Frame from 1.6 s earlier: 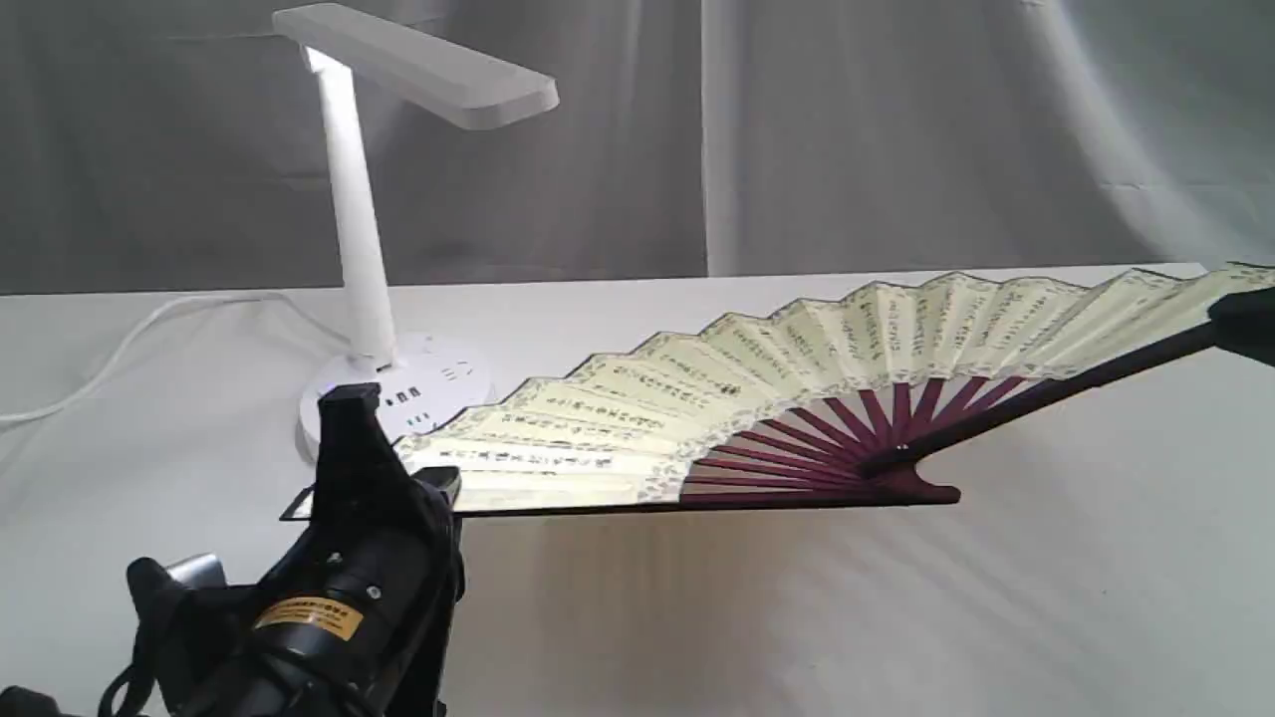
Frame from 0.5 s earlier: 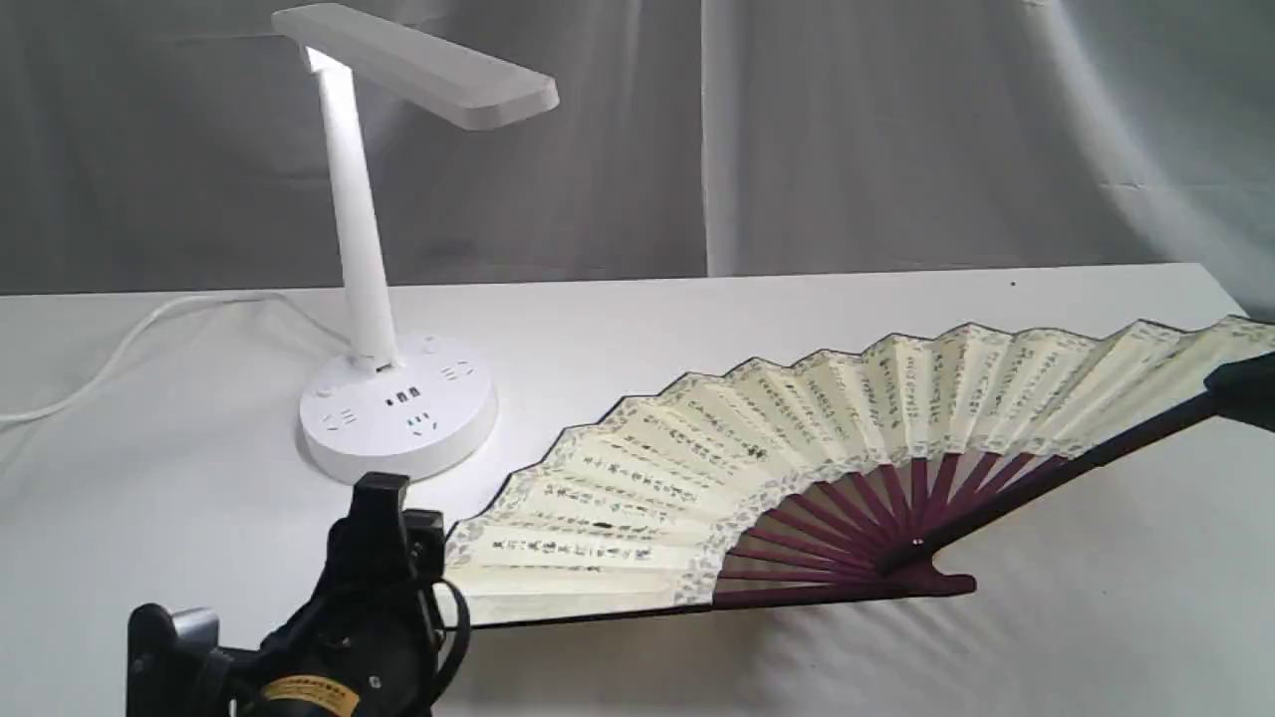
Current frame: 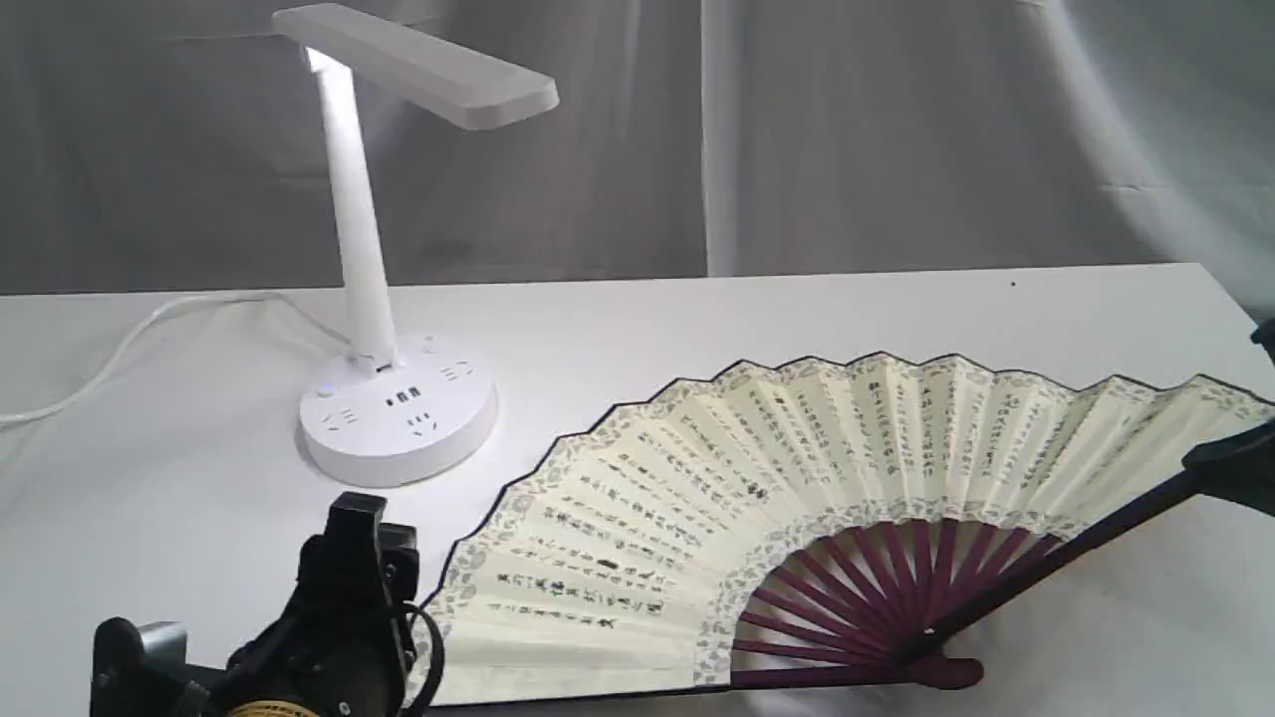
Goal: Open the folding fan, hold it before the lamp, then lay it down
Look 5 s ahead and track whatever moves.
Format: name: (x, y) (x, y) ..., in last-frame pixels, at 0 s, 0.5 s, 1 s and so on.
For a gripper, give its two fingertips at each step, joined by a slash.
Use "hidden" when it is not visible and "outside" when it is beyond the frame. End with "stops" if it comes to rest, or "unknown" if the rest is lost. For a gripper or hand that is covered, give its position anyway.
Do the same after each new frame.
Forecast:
robot's left gripper: (390, 650)/(403, 537) (390, 640)/(402, 529) (398, 634)/(426, 527) (419, 532)/(454, 467) (287, 530)/(346, 501) (130, 539)/(130, 539) outside outside outside outside outside
robot's right gripper: (1193, 468)/(1200, 481) (1182, 481)/(1233, 552) (1193, 489)/(1267, 567) (1171, 412)/(1233, 467) (1047, 505)/(1100, 526) (1058, 592)/(1099, 591) (1069, 534)/(1111, 532) (1170, 592)/(1170, 592) (1264, 596)/(1264, 596) outside outside

